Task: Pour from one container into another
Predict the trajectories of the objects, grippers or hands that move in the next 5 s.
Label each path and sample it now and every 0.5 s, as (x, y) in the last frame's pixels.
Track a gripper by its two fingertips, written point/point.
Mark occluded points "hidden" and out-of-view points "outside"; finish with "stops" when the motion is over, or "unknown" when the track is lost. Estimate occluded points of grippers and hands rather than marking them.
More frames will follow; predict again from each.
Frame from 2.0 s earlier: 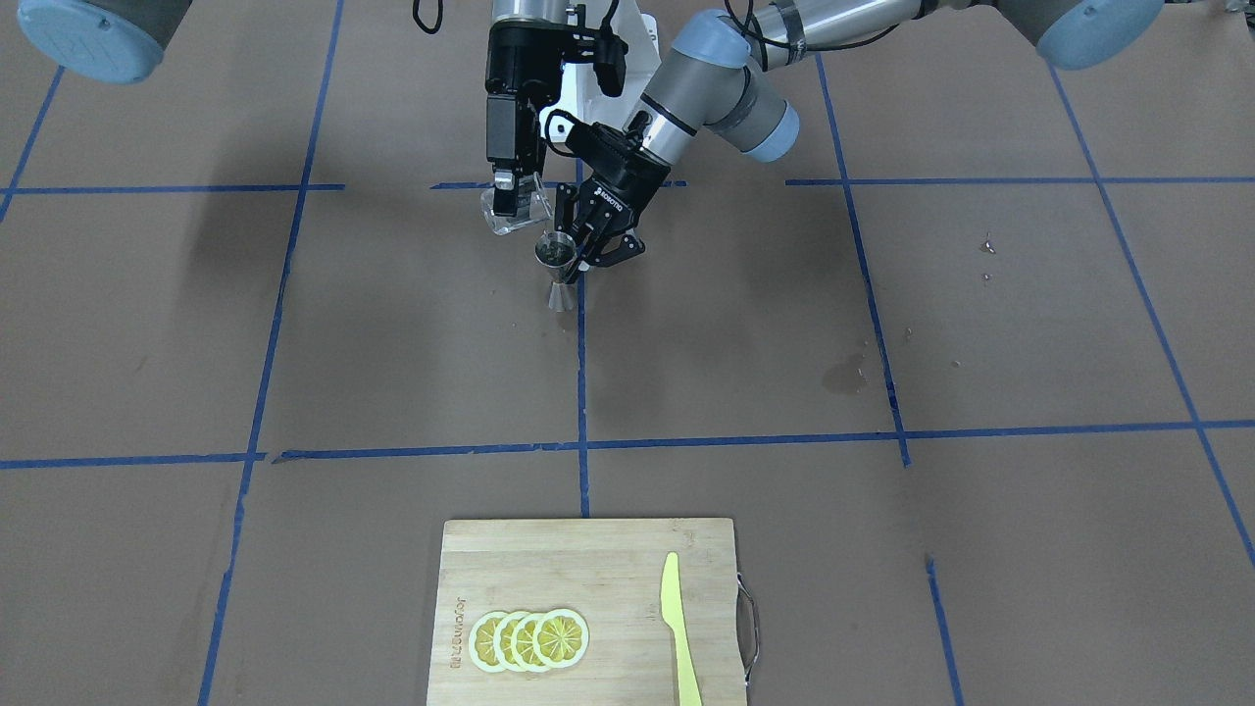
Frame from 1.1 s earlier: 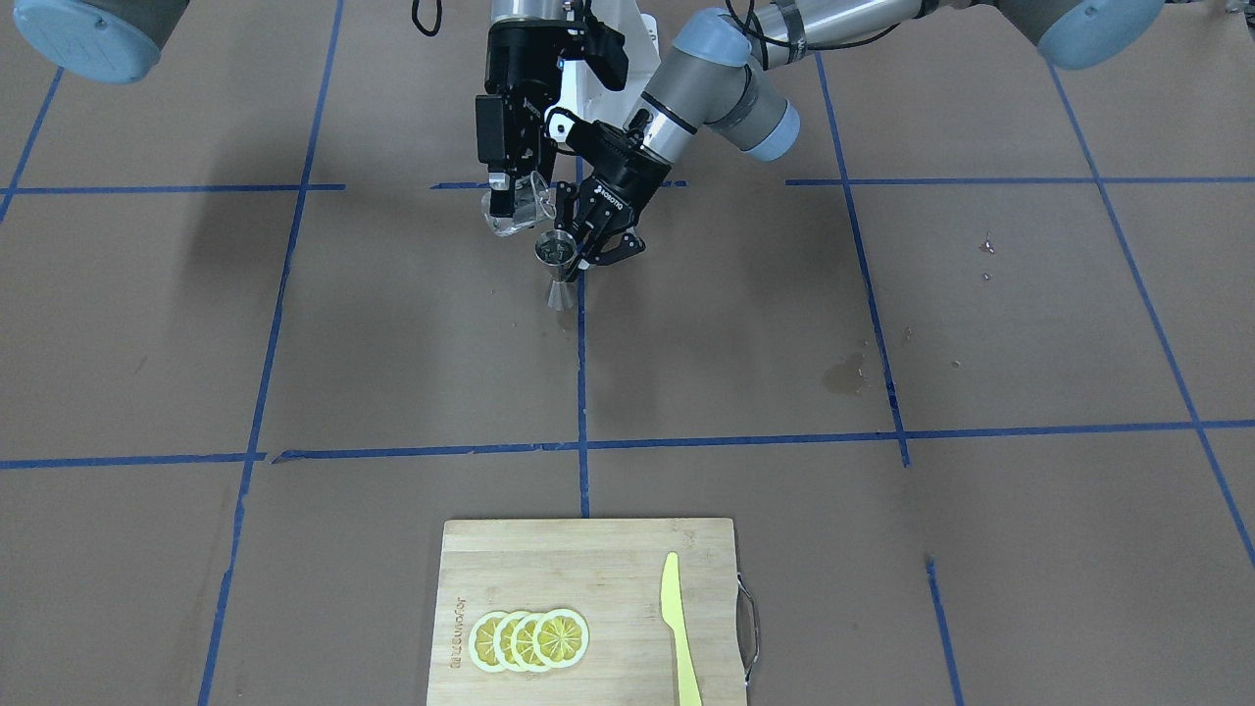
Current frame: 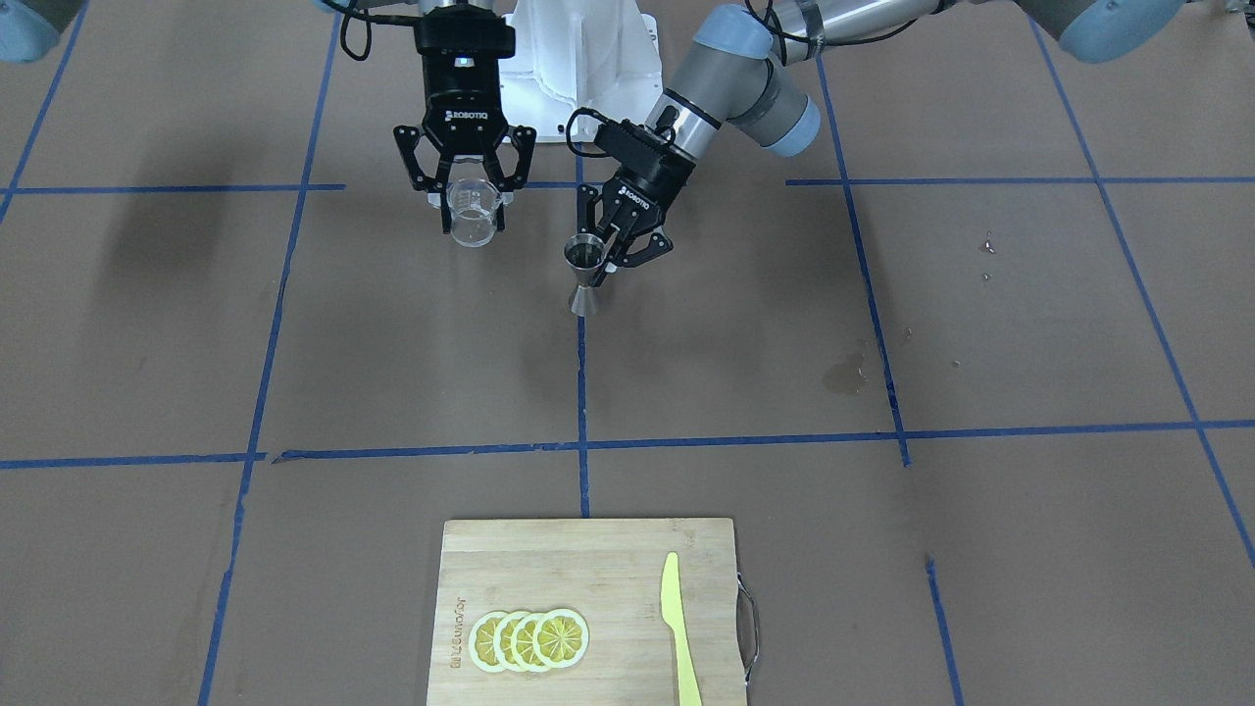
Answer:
clear glass cup: (473, 212) (418, 227) (363, 243) (332, 253) stops
steel jigger: (584, 271) (694, 274) (804, 278) (887, 277) (925, 271) (942, 268) (948, 266) (946, 265) (937, 266) stops
robot's left gripper: (609, 290)/(598, 282) (714, 306)/(701, 300) (816, 302)/(802, 298) (896, 292)/(882, 290) (921, 283)/(909, 280) (942, 276)/(931, 274) (941, 275)/(930, 273) (941, 275)/(929, 273) (939, 275)/(932, 274) (942, 276)/(930, 273) (972, 269)/(912, 257)
robot's right gripper: (474, 242)/(426, 246) (382, 256)/(338, 262) (354, 270)/(310, 275) (351, 277)/(307, 281) stops

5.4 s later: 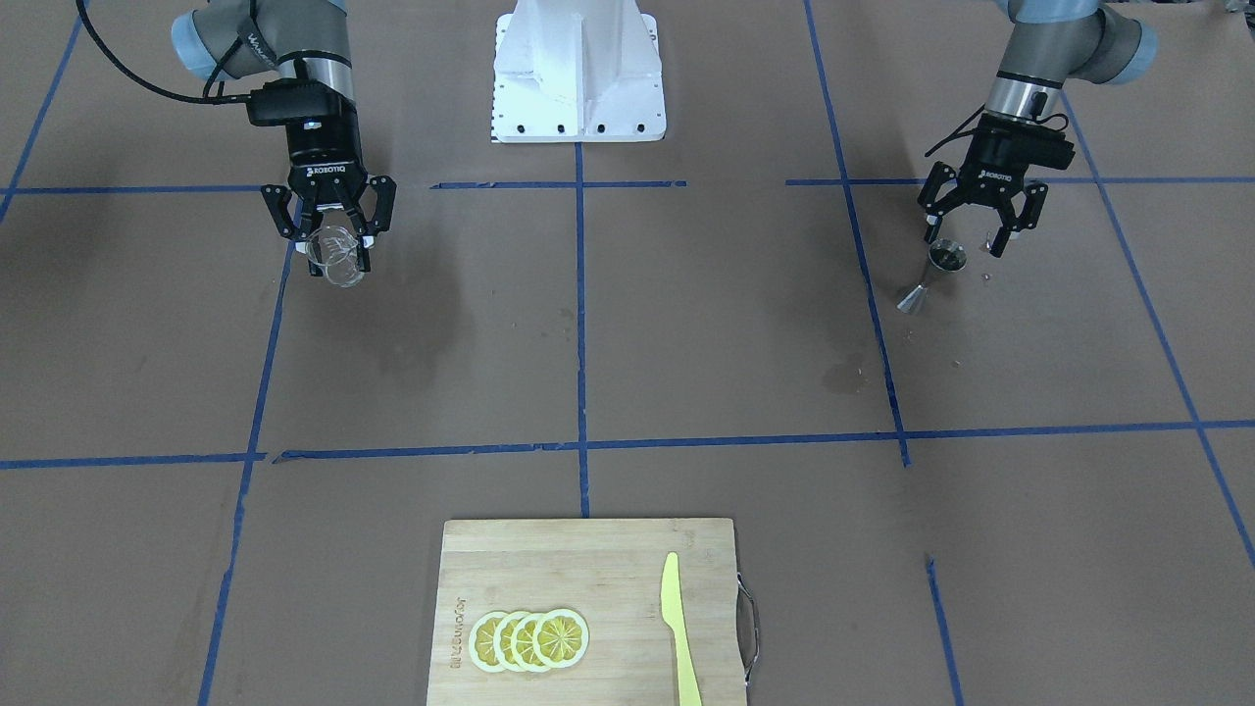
clear glass cup: (339, 255) (308, 260) (278, 266) (258, 273) (251, 282) stops
robot's left gripper: (988, 257)/(928, 245) (1049, 251)/(986, 237) (1145, 285)/(1076, 268) (1202, 316)/(1130, 303) (1253, 339)/(1176, 325) outside/(1182, 325) stops
robot's right gripper: (358, 279)/(314, 283) (348, 281)/(304, 284) (302, 287)/(259, 289) (264, 301)/(224, 300) (257, 313)/(217, 311) (267, 311)/(228, 309) (268, 312)/(229, 310) (268, 311)/(230, 310) (270, 310)/(228, 309) stops

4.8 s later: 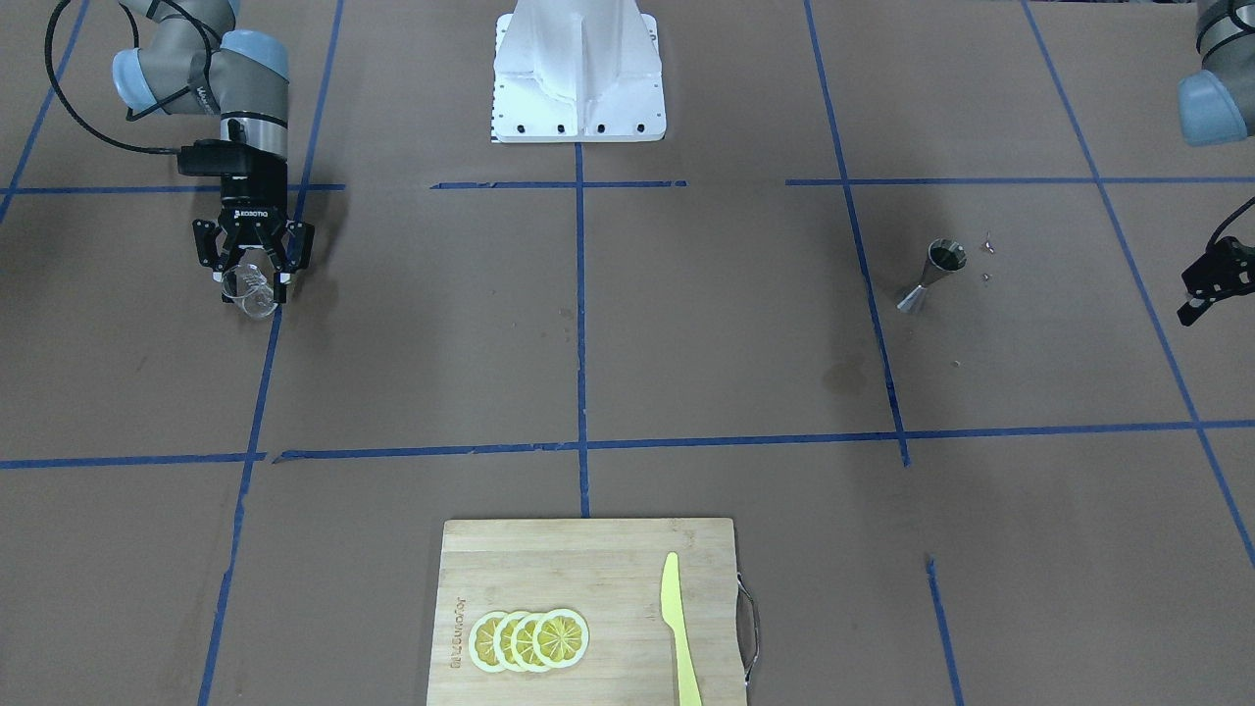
robot's left gripper: outside/(1185, 321) outside/(1185, 320) outside/(1185, 319) outside/(1185, 317) outside/(1184, 308) (1252, 307)/(1178, 288) outside/(1253, 259) outside outside outside outside
robot's right gripper: (274, 307)/(226, 307) (292, 288)/(224, 288) (271, 241)/(201, 244) (240, 215)/(165, 218) (171, 224)/(89, 231) (69, 225)/outside outside outside outside outside outside

